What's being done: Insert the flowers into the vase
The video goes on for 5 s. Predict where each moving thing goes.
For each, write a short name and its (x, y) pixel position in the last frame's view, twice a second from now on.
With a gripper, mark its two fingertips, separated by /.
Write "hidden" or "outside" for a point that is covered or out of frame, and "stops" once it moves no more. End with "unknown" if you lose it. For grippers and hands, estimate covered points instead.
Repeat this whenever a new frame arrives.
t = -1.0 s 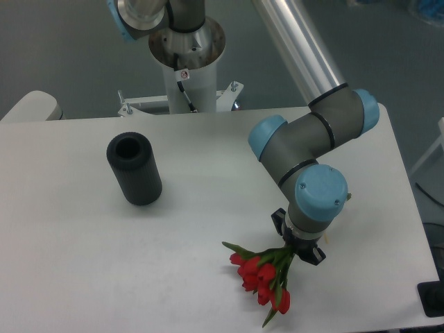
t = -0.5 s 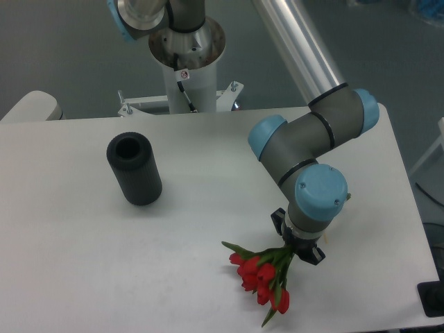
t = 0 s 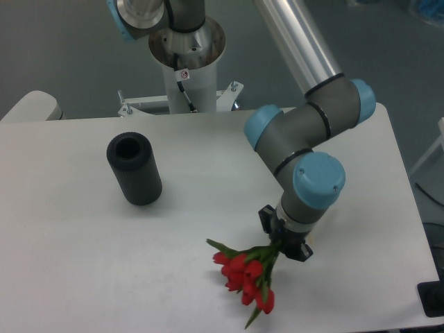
red tulip bouquet: (261, 264) (212, 266) (165, 251) (136, 226) (117, 179) (106, 124) (102, 103) (106, 99) (110, 105) (123, 114) (124, 124)
gripper: (277, 248)/(276, 247) (233, 246)/(233, 246) (186, 238)/(186, 238) (154, 222)/(154, 222) (131, 186)/(131, 186) (113, 141)/(113, 141) (111, 123)/(111, 123) (115, 118)/(114, 117) (114, 123)/(113, 121) (135, 133)/(132, 130) (134, 139)/(128, 132)

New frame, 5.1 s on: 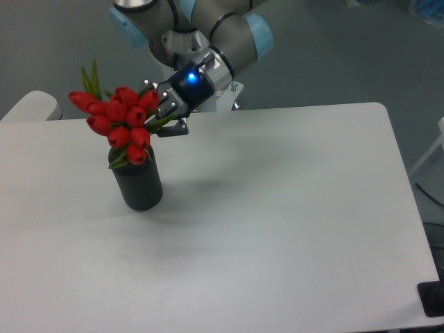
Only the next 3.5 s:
red tulip bouquet: (123, 126) (113, 136) (110, 151) stops
gripper: (132, 140)/(126, 133) (120, 146)/(113, 137) (123, 159)/(110, 138) (141, 165)/(118, 132) (178, 169)/(150, 138) (232, 180)/(203, 153) (289, 218)/(259, 190) (314, 239)/(286, 209)

